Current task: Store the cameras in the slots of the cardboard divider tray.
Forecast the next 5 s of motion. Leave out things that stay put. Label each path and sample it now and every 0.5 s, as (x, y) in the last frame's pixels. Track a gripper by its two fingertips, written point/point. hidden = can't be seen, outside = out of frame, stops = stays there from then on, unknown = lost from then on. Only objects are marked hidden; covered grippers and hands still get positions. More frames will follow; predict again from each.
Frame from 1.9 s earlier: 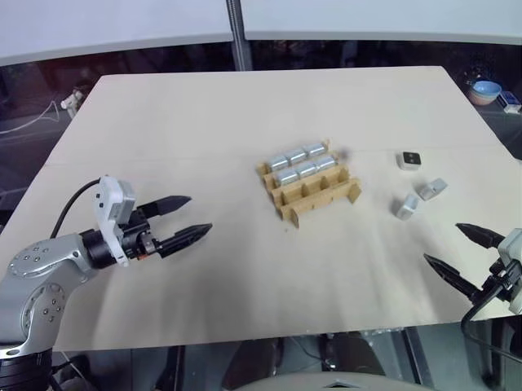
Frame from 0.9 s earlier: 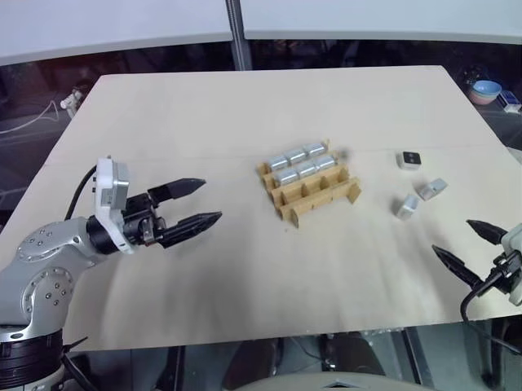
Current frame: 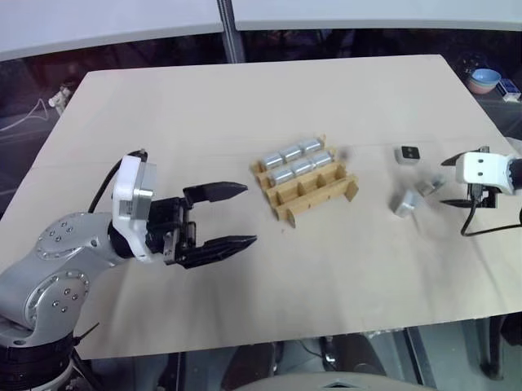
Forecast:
small silver camera: (431, 184) (431, 184) (415, 178) (343, 160) (291, 180) (291, 186) (290, 192) stops
left gripper: (248, 188)/(257, 238) (249, 193)/(260, 245) (245, 197)/(256, 250) (229, 211)/(244, 259) (209, 219)/(229, 267) (207, 220)/(228, 268) (205, 221)/(227, 269) (219, 212)/(236, 261) (233, 203)/(245, 253) stops
right gripper: (439, 201)/(440, 165) (431, 199)/(431, 163) (412, 185)/(414, 169) (337, 167)/(340, 155) (288, 189)/(290, 172) (290, 193)/(289, 170) (291, 198)/(287, 168) (335, 195)/(352, 176) (385, 190)/(424, 187) (388, 195)/(421, 193) (391, 200)/(418, 198)

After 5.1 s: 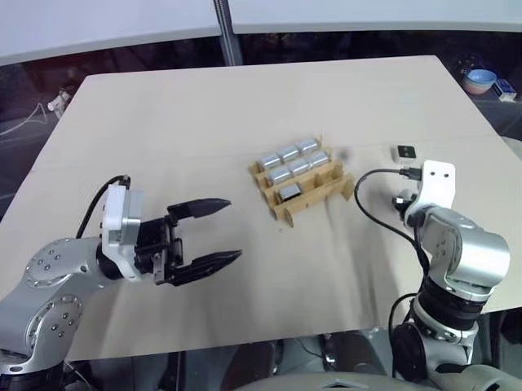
small silver camera: (405, 199) (346, 154) (315, 178) (312, 181) (312, 185) (312, 184) (310, 184) stops
left gripper: (232, 202)/(242, 252) (231, 207)/(244, 256) (223, 212)/(241, 261) (219, 213)/(239, 262) (218, 213)/(238, 261) (224, 206)/(243, 254) (222, 210)/(240, 259) (221, 212)/(239, 260) stops
right gripper: (394, 200)/(415, 198) (338, 164)/(347, 146) (310, 187)/(309, 170) (310, 189)/(308, 173) (320, 207)/(306, 174) (333, 200)/(328, 160) (316, 193)/(312, 159) (312, 191)/(309, 164) (311, 190)/(308, 171) (312, 189)/(308, 174) (315, 177)/(309, 154)

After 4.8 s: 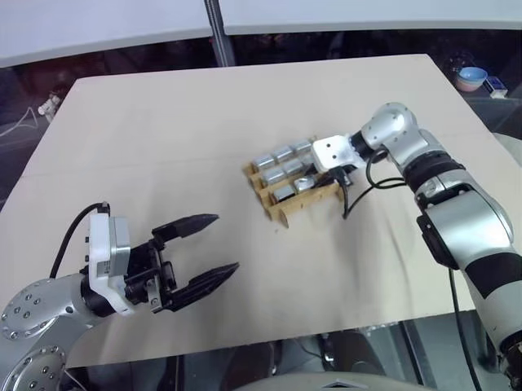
small silver camera with black face: hidden (405, 154) (404, 154) (401, 153) (367, 160) (324, 169) (282, 178) (315, 162) (333, 161) (332, 169) (331, 172)
left gripper: (219, 216)/(240, 264) (223, 213)/(243, 261) (236, 195)/(254, 242) (234, 196)/(253, 241) (249, 191)/(263, 225) (268, 185)/(276, 205) (287, 179)/(289, 185) (316, 160)/(319, 167) (333, 158)/(336, 167) (332, 164)/(335, 173) (316, 146)/(330, 163)
right gripper: (311, 188)/(304, 173) (321, 160)/(317, 125) (394, 143)/(431, 140) (391, 153)/(415, 148) (357, 166)/(375, 152) (316, 181)/(328, 156) (276, 195)/(281, 160) (332, 211)/(354, 172) (390, 220)/(423, 183) (413, 213)/(444, 175) (411, 212)/(438, 172)

